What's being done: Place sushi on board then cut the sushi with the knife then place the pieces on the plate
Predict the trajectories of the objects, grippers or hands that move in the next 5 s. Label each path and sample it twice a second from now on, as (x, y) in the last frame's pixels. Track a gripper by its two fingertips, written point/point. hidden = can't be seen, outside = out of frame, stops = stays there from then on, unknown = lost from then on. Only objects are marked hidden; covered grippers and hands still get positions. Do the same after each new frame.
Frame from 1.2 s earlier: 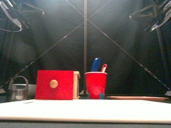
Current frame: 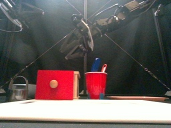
dark green sushi roll: hidden hidden hidden hidden hidden hidden hidden hidden hidden (60, 59) (73, 30)
left gripper: (44, 13)/(28, 28) (43, 15)/(27, 30) (42, 17)/(27, 31) (42, 19)/(27, 32) (42, 20)/(27, 33) (42, 21)/(26, 34) (41, 21)/(26, 34) (42, 23)/(26, 35) (42, 24)/(26, 36) (42, 26)/(26, 38) (43, 28)/(27, 39)
right gripper: (61, 51)/(66, 59) (58, 62)/(63, 67) (61, 66)/(66, 69) (62, 66)/(68, 67) (57, 68)/(64, 70) (55, 73)/(62, 75) (56, 76)/(63, 78) (57, 72)/(63, 74) (59, 64)/(64, 67) (60, 50)/(64, 52) (74, 20)/(78, 20)

